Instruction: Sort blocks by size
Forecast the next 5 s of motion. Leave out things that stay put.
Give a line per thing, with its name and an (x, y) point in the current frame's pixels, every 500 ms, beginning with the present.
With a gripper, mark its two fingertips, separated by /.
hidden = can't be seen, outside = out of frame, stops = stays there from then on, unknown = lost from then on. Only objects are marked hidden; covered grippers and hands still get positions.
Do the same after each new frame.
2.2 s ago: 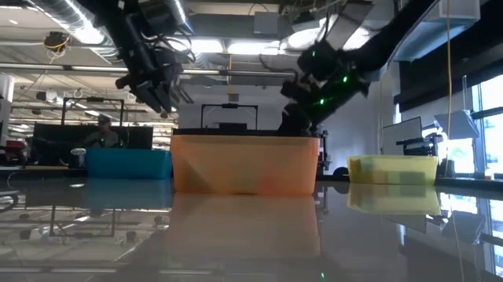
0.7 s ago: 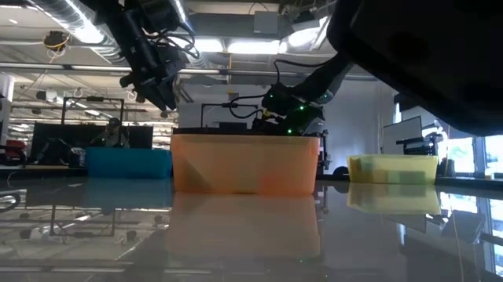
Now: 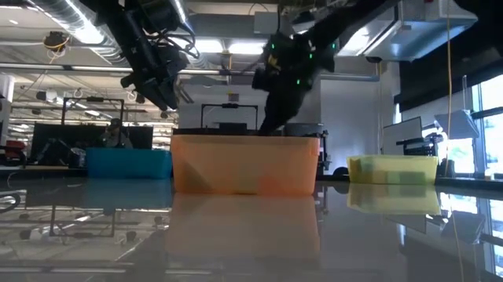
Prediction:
robot's left gripper: (166, 109)/(174, 108) (166, 109)/(174, 108) (166, 109)/(174, 109) (167, 109)/(174, 108) (167, 109)/(175, 108) (167, 109)/(175, 108) (169, 108)/(176, 107) (169, 108)/(176, 107) (170, 107)/(178, 106) (183, 92)/(189, 91) (183, 92)/(189, 90)
robot's right gripper: (259, 138)/(259, 139) (244, 119)/(242, 122) (241, 133)/(240, 137) (260, 105)/(263, 105) (262, 139)/(264, 139) (254, 166)/(254, 166) (265, 175)/(265, 175) (305, 178)/(305, 178) (303, 152)/(303, 152) (305, 145)/(306, 145) (310, 178)/(316, 176)

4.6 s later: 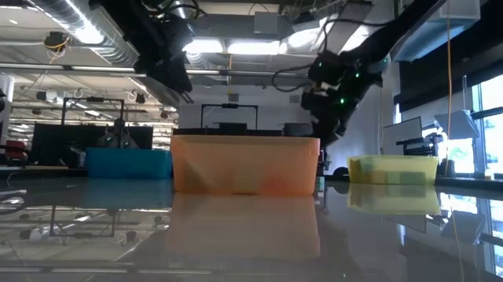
light blue block: (319, 184) (319, 184) (302, 163) (284, 142) (267, 121) (255, 106) (248, 97) (246, 93) (231, 92) (207, 91) (160, 107)
robot's left gripper: (183, 91)/(190, 90) (183, 92)/(189, 91) (185, 90)/(191, 89) (179, 70)/(184, 65) (185, 62)/(192, 55) (196, 88)/(209, 71) (219, 101)/(231, 81) (235, 105)/(246, 83) (241, 100)/(247, 88) (235, 89)/(236, 86) (138, 102)/(141, 102)
robot's right gripper: (308, 154)/(309, 155) (309, 180)/(315, 177) (308, 187)/(310, 186) (300, 161)/(302, 160) (265, 123)/(267, 123) (251, 107)/(253, 107) (245, 98)/(246, 97) (243, 95)/(245, 94) (243, 94)/(244, 93) (248, 86)/(251, 86) (270, 91)/(273, 91)

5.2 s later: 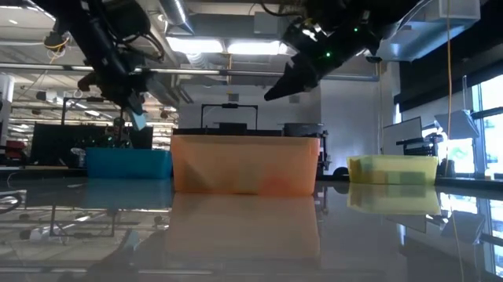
light blue block: (136, 118) (135, 121) (136, 125) (138, 129) (139, 136) hidden hidden hidden hidden hidden hidden
robot's left gripper: (137, 112)/(140, 112) (133, 115)/(136, 116) (139, 128)/(142, 128) (139, 123)/(142, 124) (143, 130)/(146, 132) (141, 131)/(150, 134) (169, 91)/(177, 90) (189, 66)/(194, 58) (156, 65)/(151, 42) (55, 93)/(44, 57) outside
robot's right gripper: (266, 98)/(270, 98) (263, 93)/(267, 93) (268, 101)/(272, 101) (286, 115)/(286, 116) (279, 116)/(283, 117) (276, 109)/(280, 111) (279, 115)/(283, 116) (280, 115)/(282, 117) (280, 116)/(283, 120) (280, 114)/(281, 119) (282, 117)/(284, 123)

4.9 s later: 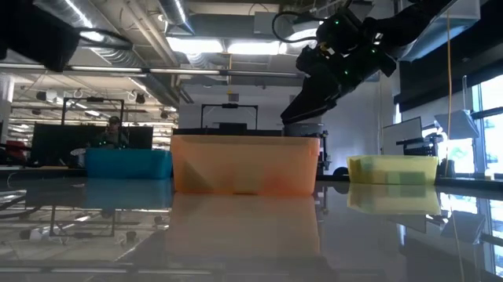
red rectangular block: hidden hidden hidden (68, 103) (147, 102) (146, 112) hidden hidden hidden hidden hidden
robot's left gripper: outside outside outside (72, 111)/(74, 105) (146, 106)/(153, 105) (145, 110)/(151, 113) (142, 125)/(150, 128) (145, 117)/(158, 120) (159, 103)/(161, 96) (167, 82)/(164, 68) (112, 59)/(89, 31)
robot's right gripper: (282, 117)/(284, 123) (283, 118)/(284, 123) (283, 118)/(284, 123) (283, 118)/(284, 123) (277, 111)/(280, 117) (276, 109)/(279, 115) (276, 109)/(279, 115) (277, 110)/(279, 116) stops

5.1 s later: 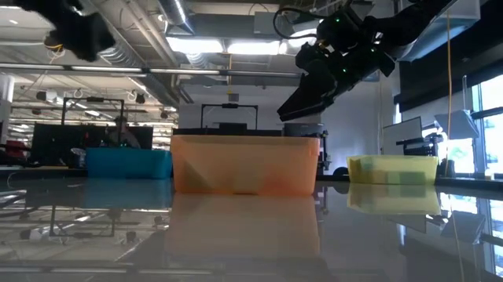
small wooden block: hidden hidden hidden hidden hidden (118, 34) (200, 5) hidden hidden hidden hidden
robot's left gripper: (91, 58)/(63, 26) outside outside outside outside (134, 34)/(127, 22) (214, 3)/outside outside outside outside (260, 2)/outside
robot's right gripper: (279, 113)/(281, 119) (279, 113)/(281, 119) (279, 113)/(281, 119) (279, 113)/(281, 119) (279, 113)/(282, 118) (272, 57)/(269, 59) (260, 18)/(259, 10) outside outside outside outside

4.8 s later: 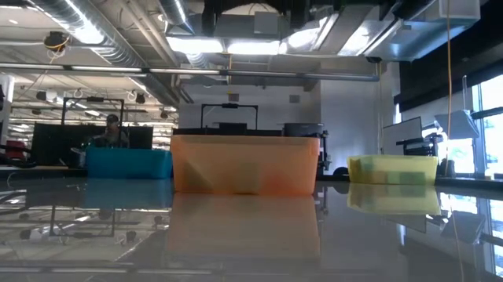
small wooden block: hidden hidden (295, 47) (343, 94) hidden hidden hidden hidden hidden hidden hidden
robot's left gripper: outside (249, 6)/outside (176, 55)/(184, 46) (164, 79)/(172, 74) (165, 83)/(173, 79) (163, 85)/(173, 79) (139, 90)/(143, 78) outside outside outside outside
robot's right gripper: outside outside (284, 53)/(287, 48) (338, 114)/(342, 111) (372, 153)/(379, 152) (374, 157)/(386, 153) (318, 102)/(326, 105) (284, 79)/(285, 85) (276, 95)/(276, 100) (273, 92)/(273, 97) (274, 97)/(276, 100)

